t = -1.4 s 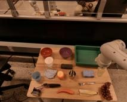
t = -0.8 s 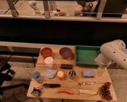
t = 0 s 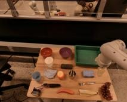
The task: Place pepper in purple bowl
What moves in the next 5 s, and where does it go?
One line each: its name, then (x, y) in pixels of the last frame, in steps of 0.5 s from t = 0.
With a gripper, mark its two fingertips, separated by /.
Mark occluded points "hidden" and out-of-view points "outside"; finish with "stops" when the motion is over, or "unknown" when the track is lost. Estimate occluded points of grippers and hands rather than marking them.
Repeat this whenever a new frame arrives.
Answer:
robot's right gripper: (99, 75)/(96, 60) (99, 75)/(96, 60) (99, 75)/(95, 60) (93, 78)/(89, 63) (89, 82)/(83, 67) (85, 88)/(79, 72) (82, 90)/(76, 74) (80, 91)/(75, 77) (79, 89)/(73, 74) (75, 91)/(70, 76) (75, 93)/(70, 77)

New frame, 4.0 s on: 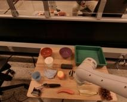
robot's right gripper: (79, 89)/(73, 74) (75, 91)/(70, 76) (75, 93)/(70, 77) (75, 93)/(69, 77) (70, 90)/(67, 80) (70, 88)/(67, 81) (69, 92)/(65, 77) (68, 92)/(64, 76) (69, 92)/(64, 76) (69, 93)/(65, 77) (70, 95)/(66, 79)

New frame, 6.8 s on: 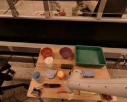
red chili pepper: (66, 91) (66, 91) (65, 91) (65, 90) (64, 87) (63, 84) (62, 81) (61, 79) (60, 79) (59, 78) (61, 78)
robot's right gripper: (69, 98)/(64, 83) (68, 95)/(65, 85) (68, 91)/(67, 88) (67, 86)/(67, 86) (67, 81)/(67, 80) (67, 79)/(67, 78) (66, 79)/(65, 77) (64, 77)/(64, 76) (63, 78)/(62, 74) (63, 83)/(60, 69) (62, 83)/(59, 67)

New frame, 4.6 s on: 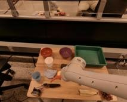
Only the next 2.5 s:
red chili pepper: (58, 78) (62, 79) (65, 80) (69, 81) (70, 81) hidden
robot's right gripper: (63, 84)/(60, 68) (61, 83)/(59, 67) (60, 82)/(57, 66) (59, 81)/(56, 65) (60, 81)/(57, 66) (61, 82)/(58, 67)

